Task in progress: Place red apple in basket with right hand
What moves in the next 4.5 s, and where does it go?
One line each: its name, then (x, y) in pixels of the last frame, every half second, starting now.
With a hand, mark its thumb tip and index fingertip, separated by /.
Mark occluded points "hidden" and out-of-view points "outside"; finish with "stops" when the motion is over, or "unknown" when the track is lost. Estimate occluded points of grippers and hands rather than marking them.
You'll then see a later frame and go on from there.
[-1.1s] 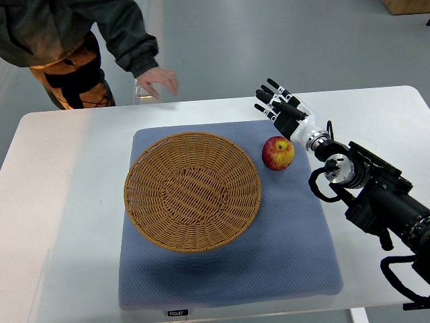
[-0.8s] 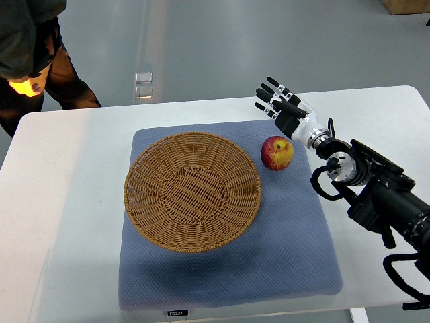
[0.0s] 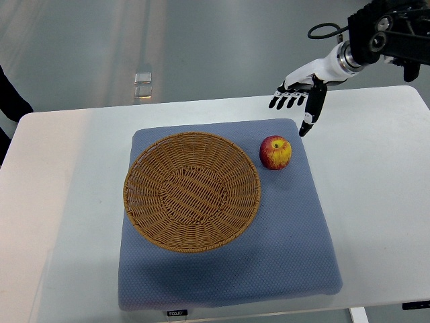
red apple: (277, 153) (277, 153) (277, 154) (278, 150) (276, 125) (222, 121) (181, 164) (190, 172) (197, 178) (200, 180)
five-fingered robot hand: (302, 135)/(271, 107) (288, 147)/(258, 121) (287, 160)/(259, 135) (287, 161)/(264, 139) (284, 136)/(261, 114) (234, 132)/(205, 110) (194, 175)/(163, 154) (201, 183)/(174, 161) (208, 189)/(180, 168) (210, 190)/(175, 162)

